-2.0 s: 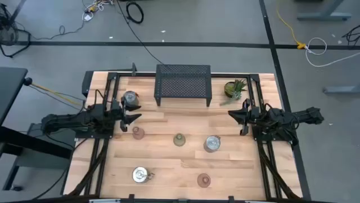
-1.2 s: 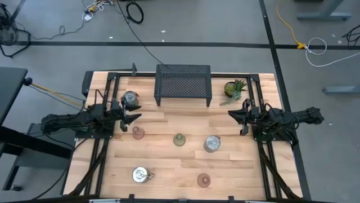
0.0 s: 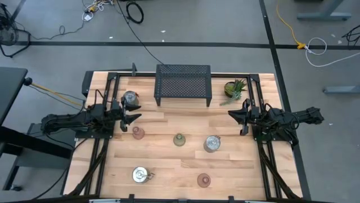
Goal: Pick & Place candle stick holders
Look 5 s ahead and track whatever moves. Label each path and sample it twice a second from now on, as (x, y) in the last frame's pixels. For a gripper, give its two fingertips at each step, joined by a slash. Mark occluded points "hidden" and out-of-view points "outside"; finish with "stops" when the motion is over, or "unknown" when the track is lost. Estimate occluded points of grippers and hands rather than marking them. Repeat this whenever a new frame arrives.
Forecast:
robot's left gripper: (142, 107)/(142, 114) (141, 104)/(141, 111) (135, 94)/(139, 100) (126, 84)/(134, 90) (122, 86)/(132, 90) (120, 89)/(130, 93) (123, 92)/(127, 94) (125, 92)/(126, 93) (126, 92)/(126, 92) (125, 87)/(125, 87) (128, 89)/(128, 89)
robot's right gripper: (228, 112)/(228, 111) (234, 102)/(234, 102) (235, 98)/(236, 97) (231, 103)/(231, 102) (229, 107)/(229, 106) stops

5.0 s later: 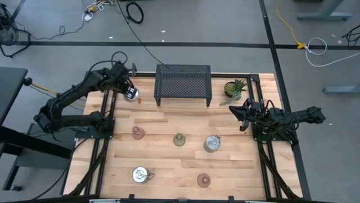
metal candle holder with orange tag: (131, 94) (134, 90) (144, 81) (160, 73) (177, 70) (178, 67) (183, 68) (182, 66) (192, 74) stops
robot's left gripper: (128, 89)/(128, 89) (130, 87)/(130, 87) (136, 72)/(136, 72) (159, 64)/(159, 64) (175, 62)/(175, 62) (177, 59)/(177, 59) (182, 60)/(182, 60) stops

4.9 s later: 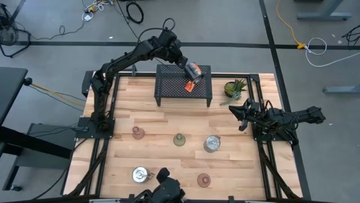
robot's left gripper: (184, 60)/(185, 60) (184, 59)/(184, 59) (182, 58)/(183, 58) (179, 60)/(179, 60) (181, 60)/(182, 60) (184, 62)/(184, 62) (188, 67)/(188, 68) (190, 70)/(190, 70) (190, 71)/(190, 71) (191, 72)/(191, 73) (188, 73)/(188, 73)
robot's right gripper: (229, 107)/(229, 106) (230, 101)/(231, 99) (216, 89)/(221, 85) (206, 81)/(212, 77) (202, 80)/(208, 76) (201, 78)/(206, 75) (202, 77)/(203, 76) (203, 76)/(203, 76) (202, 77)/(206, 74) (200, 75)/(202, 73) (196, 73)/(196, 73)

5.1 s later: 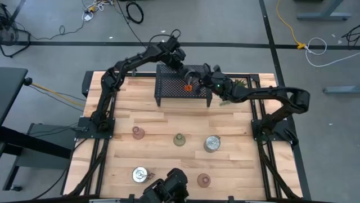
metal candle holder with orange tag: (190, 75) (195, 75) (200, 76) (201, 76) (202, 76) (202, 76) (202, 76) (202, 76) (202, 76) (201, 74) (199, 73)
robot's left gripper: (188, 74)/(188, 74) (186, 72)/(186, 72) (178, 66)/(178, 66) (177, 68)/(177, 68) (174, 68)/(174, 69) (163, 74)/(163, 74) (147, 80)/(148, 80) (135, 97)/(135, 97) (135, 105)/(135, 106) (140, 109)/(140, 109) (145, 118)/(145, 118)
robot's right gripper: (195, 72)/(195, 72) (194, 68)/(194, 68) (193, 69)/(193, 69) (203, 68)/(204, 67) (204, 86)/(206, 84) (209, 85)/(212, 83) (211, 85)/(213, 83) (209, 84)/(211, 82) (207, 78)/(209, 77) (207, 76)/(209, 75) (206, 72)/(208, 71)

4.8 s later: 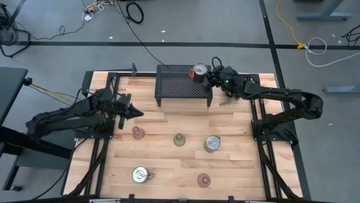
silver metal candle holder: (212, 144) (212, 144) (212, 144) (212, 144) (212, 144) (212, 144) (211, 144) (210, 144) (209, 143) (206, 137) (200, 123)
robot's left gripper: (144, 115)/(144, 115) (145, 120)/(145, 120) (146, 120)/(146, 121) stops
robot's right gripper: (205, 73)/(208, 72) (204, 78)/(206, 76) (211, 118)/(211, 117) (215, 137)/(216, 136) (215, 144)/(215, 142) (214, 140)/(216, 136) (214, 139)/(216, 135) (213, 138)/(215, 134) (213, 136)/(213, 136) (210, 131)/(210, 131) (208, 112)/(208, 112)

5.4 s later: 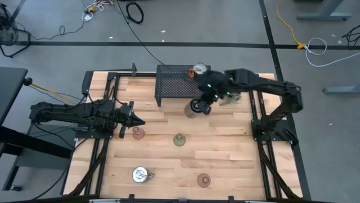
silver metal candle holder: (193, 109) (187, 92) (183, 80) (182, 75) (183, 71) (184, 69) (185, 70) (186, 71) stops
robot's right gripper: (200, 99)/(200, 99) (194, 78)/(194, 78) (188, 72)/(188, 72) (188, 63)/(188, 63) (189, 62)/(189, 62) (192, 62)/(192, 62) (192, 63)/(192, 63) (192, 62)/(192, 61) (190, 57)/(190, 56) (188, 77)/(189, 77) (198, 134)/(198, 133)

